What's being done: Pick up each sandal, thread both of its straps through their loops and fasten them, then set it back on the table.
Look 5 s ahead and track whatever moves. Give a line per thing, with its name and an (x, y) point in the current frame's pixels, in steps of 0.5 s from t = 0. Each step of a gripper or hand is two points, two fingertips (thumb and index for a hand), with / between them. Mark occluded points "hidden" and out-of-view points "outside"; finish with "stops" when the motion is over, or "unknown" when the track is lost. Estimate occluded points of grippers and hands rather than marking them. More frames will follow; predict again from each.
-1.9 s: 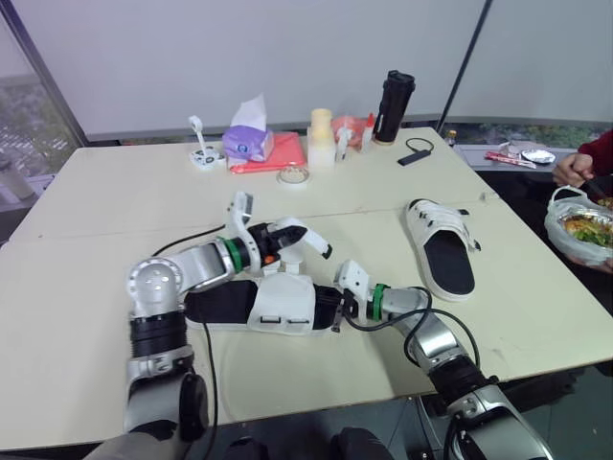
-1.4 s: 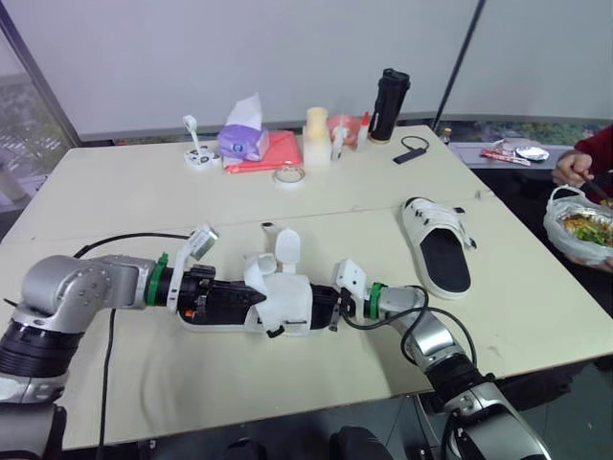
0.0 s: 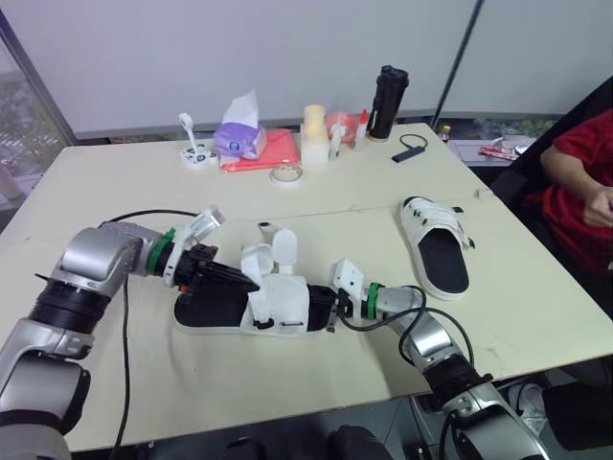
foil food bowl in plastic bag: hidden (602, 224) (597, 222) (593, 222) (596, 228) (607, 241) (611, 247) hidden hidden hidden hidden
left gripper: (260, 287)/(259, 289) (258, 282)/(257, 285) (258, 286)/(257, 288) (255, 291)/(254, 294) (257, 297)/(256, 300) (262, 302)/(260, 305) (262, 310)/(260, 312) (261, 319)/(259, 322) (253, 323)/(251, 348) (245, 328)/(244, 375) (255, 338)/(254, 371)
hand on the left: (609, 217)/(611, 208) (595, 192)/(601, 187) (586, 179)/(593, 175) (582, 179)/(589, 174) (585, 181)/(593, 177) (596, 193)/(604, 189) (607, 201)/(611, 196) (610, 184)/(611, 177) outside outside outside

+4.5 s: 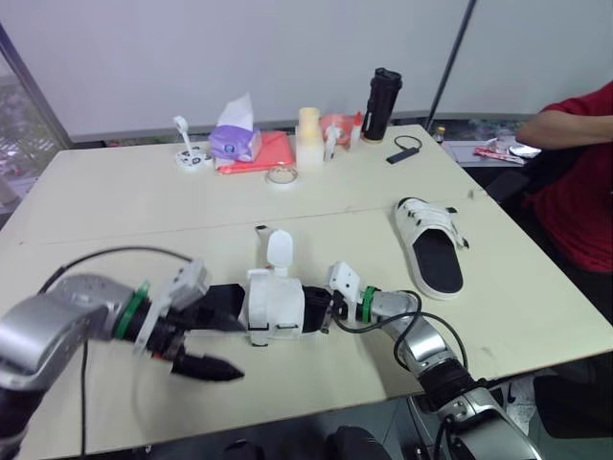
foil food bowl in plastic bag: hidden hidden hidden (611, 238) (611, 243) (597, 240) (585, 232) (575, 222) (584, 235) (578, 241) (576, 241)
left gripper: (245, 328)/(244, 375) (255, 338)/(254, 371) (265, 349)/(265, 367) (275, 359)/(275, 363) (253, 406)/(252, 411) (268, 354)/(267, 358) (266, 297)/(266, 301) (254, 237)/(253, 240) (228, 242)/(228, 245) (246, 259)/(246, 263) (252, 241)/(252, 244)
hand on the left: outside outside outside (608, 195)/(611, 190) (607, 198)/(611, 195) (591, 189)/(598, 184) (582, 178)/(589, 173) (577, 166)/(585, 163) (592, 173)/(600, 172) (577, 182)/(584, 177) (563, 189)/(571, 186)

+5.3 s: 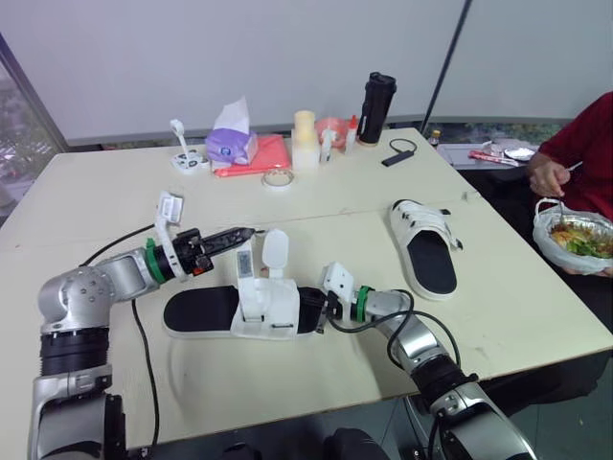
foil food bowl in plastic bag: (576, 241) (577, 241) (578, 241) (580, 243) (579, 246) (578, 246) (577, 245) (575, 244) (581, 233) (596, 212) (610, 195)
left gripper: (255, 230)/(255, 233) (257, 233)/(257, 236) (260, 237)/(260, 240) (266, 247)/(265, 250) (270, 256)/(269, 259) (265, 229)/(264, 232) (273, 223)/(273, 226) (292, 230)/(292, 233) (301, 219)/(301, 222) (297, 217)/(297, 221) (298, 239)/(301, 243)
hand on the left: (556, 193)/(563, 192) (552, 196)/(561, 194) (549, 199)/(559, 197) (551, 202)/(561, 200) (557, 199)/(566, 198) (561, 200)/(568, 200) (564, 204)/(571, 203) (562, 205)/(570, 202) (567, 191)/(576, 189) (589, 165)/(598, 163) (603, 145)/(611, 142)

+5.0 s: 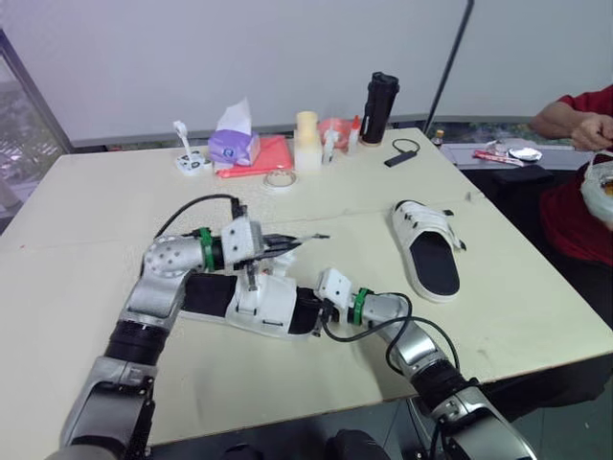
foil food bowl in plastic bag: (610, 195) (609, 202) (597, 222) (589, 230) (582, 236) stops
left gripper: (298, 239)/(301, 243) (278, 278)/(278, 282) (250, 277)/(250, 303) (241, 300)/(246, 331) (237, 333)/(247, 360) (255, 337)/(260, 349) (270, 320)/(270, 323) (279, 288)/(279, 292) (278, 286)/(278, 289) (275, 294)/(274, 297) (270, 308)/(269, 311)
hand on the left: (603, 145)/(611, 142) (603, 140)/(611, 139) (605, 164)/(611, 163) (602, 175)/(611, 175) (599, 181)/(609, 183) (602, 185)/(610, 188) (604, 191)/(611, 192) (597, 185)/(605, 189) (602, 181)/(610, 184) (582, 186)/(590, 186) (558, 191)/(567, 189)

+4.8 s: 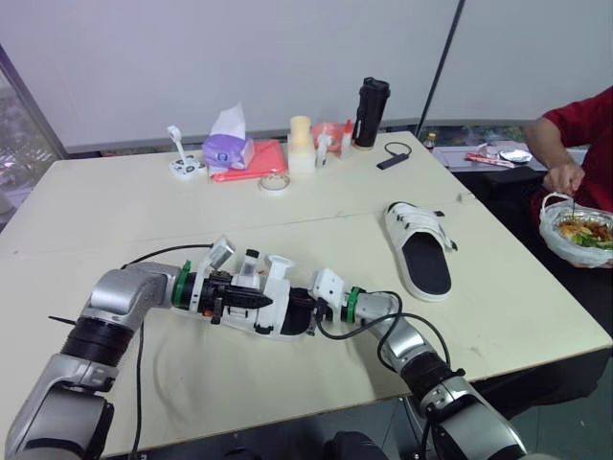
foil food bowl in plastic bag: (580, 235) (581, 232) (588, 217) (599, 200) (609, 185) (605, 193) (586, 222) (585, 231) (584, 237) (582, 235) (577, 230)
left gripper: (273, 300)/(272, 303) (266, 321)/(265, 324) (245, 312)/(247, 330) (248, 325)/(253, 344) (255, 335)/(262, 356) (262, 365)/(261, 369) (246, 389)/(245, 395) (271, 323)/(271, 326) (278, 259)/(285, 267) (271, 234)/(284, 251) (280, 253)/(287, 268)
hand on the left: (566, 191)/(575, 189) (545, 192)/(556, 190) (564, 171)/(573, 168) (588, 151)/(595, 149) (603, 136)/(611, 133) (597, 139)/(609, 135) (591, 161)/(601, 159) (581, 179)/(591, 175) (575, 191)/(584, 186) (574, 189)/(583, 184) (576, 183)/(585, 179)

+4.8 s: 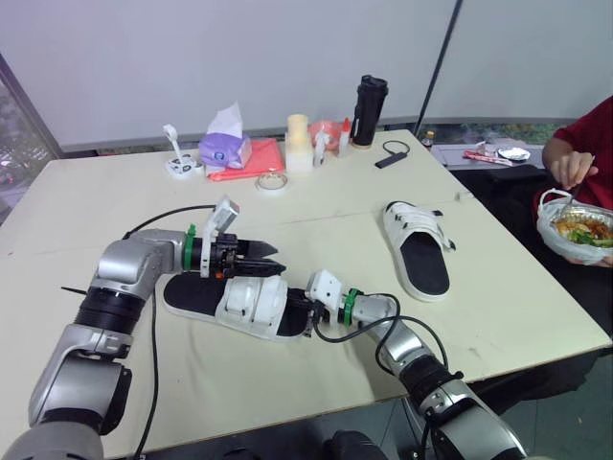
white sandal with black insole: (242, 305) (242, 305) (242, 305) (243, 305) (245, 304) (243, 307) (245, 305) (257, 298) (265, 294) (265, 292) (274, 291)
foil food bowl in plastic bag: (578, 232) (575, 226) (573, 223) (578, 230) (588, 238) (587, 239) (585, 235) (601, 237) (611, 238) stops
left gripper: (278, 250)/(286, 268) (283, 258)/(287, 268) (287, 262)/(288, 266) (286, 254)/(286, 257) (284, 259)/(286, 267) (272, 243)/(280, 266) (247, 205)/(264, 221) (230, 250)/(245, 263) (234, 280)/(247, 292) (269, 284)/(277, 291) (297, 285)/(300, 282)
right gripper: (282, 297)/(282, 310) (282, 297)/(282, 310) (283, 297)/(283, 310) (283, 297)/(283, 310) (284, 297)/(284, 310) (282, 298)/(282, 310) (289, 299)/(289, 310) (325, 304)/(325, 310) (351, 304)/(351, 307) (359, 297)/(359, 300) (361, 289)/(361, 292)
hand on the left: (572, 183)/(581, 179) (582, 182)/(591, 179) (591, 184)/(600, 182) (595, 195)/(605, 196) (600, 204)/(609, 205) (600, 195)/(610, 198) (602, 203)/(611, 206) outside outside outside outside

